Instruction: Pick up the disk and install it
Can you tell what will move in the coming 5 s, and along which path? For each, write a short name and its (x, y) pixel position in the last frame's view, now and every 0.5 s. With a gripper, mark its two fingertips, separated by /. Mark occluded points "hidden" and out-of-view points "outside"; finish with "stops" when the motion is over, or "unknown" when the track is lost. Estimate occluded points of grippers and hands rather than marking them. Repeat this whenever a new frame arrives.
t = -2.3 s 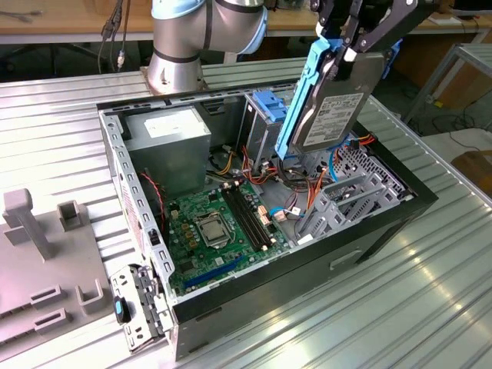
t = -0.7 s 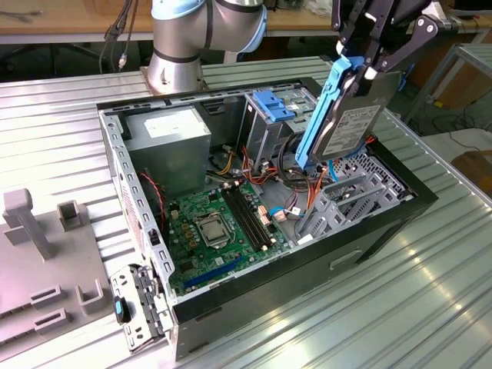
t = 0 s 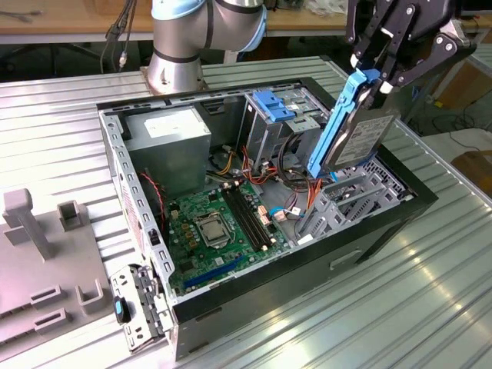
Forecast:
hard disk in blue caddy: (358, 122) (364, 126) (368, 130) (370, 135) (371, 138) (372, 141) (373, 145) (373, 147) (374, 151) (374, 153) (374, 155)
gripper: (361, 90)/(376, 104) (370, 94)/(385, 108) (373, 98)/(388, 112) (374, 101)/(388, 115) (373, 106)/(387, 120) (374, 110)/(388, 124) (374, 114)/(388, 127) (374, 116)/(387, 130) (376, 119)/(389, 133) (376, 122)/(390, 136) (377, 124)/(390, 138)

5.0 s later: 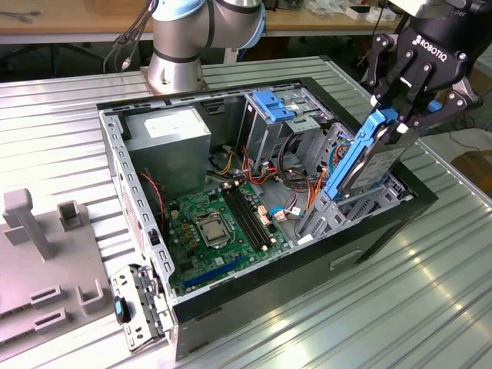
hard disk in blue caddy: (374, 155) (372, 159) (370, 164) (368, 168) (367, 170) (366, 171) (365, 174) (364, 176) (363, 177) stops
gripper: (377, 124)/(390, 138) (375, 127)/(389, 141) (370, 137)/(383, 151) (369, 139)/(382, 152) (368, 141)/(381, 154) (367, 143)/(379, 156) (366, 145)/(378, 159) (364, 148)/(377, 161) (363, 150)/(375, 163) (362, 152)/(374, 165) (361, 154)/(373, 167)

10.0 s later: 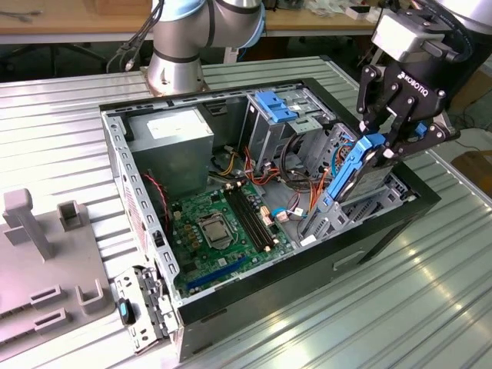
hard disk in blue caddy: (367, 175) (355, 190) (344, 205) stops
gripper: (364, 147)/(376, 160) (363, 147)/(376, 161) (362, 145)/(378, 162) (362, 145)/(378, 162) (367, 152)/(372, 158) (372, 156)/(372, 156) (374, 157)/(375, 157) (376, 161)/(376, 162) stops

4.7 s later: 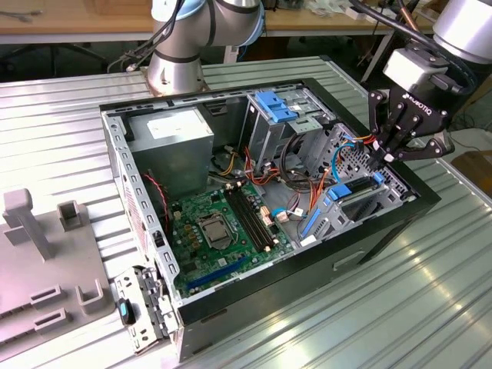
gripper: (377, 163)/(377, 163) (377, 163)/(377, 163) (387, 159)/(388, 160) (393, 158)/(393, 158) (394, 155)/(394, 156) stops

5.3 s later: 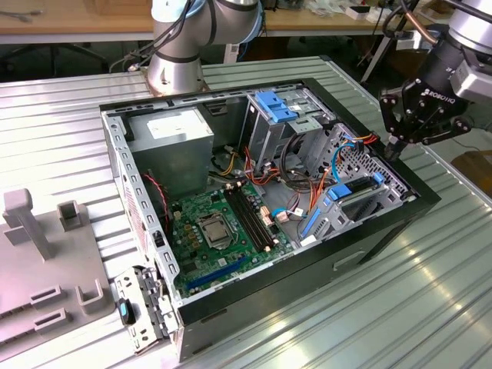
gripper: (392, 152)/(393, 152) (392, 151)/(393, 151) (390, 147)/(391, 147) (388, 140)/(388, 141) (386, 132)/(386, 132) (384, 132)/(385, 132) (383, 134)/(383, 134) (383, 133)/(383, 133) (380, 129)/(380, 129) (380, 129)/(381, 129) (375, 131)/(384, 130)

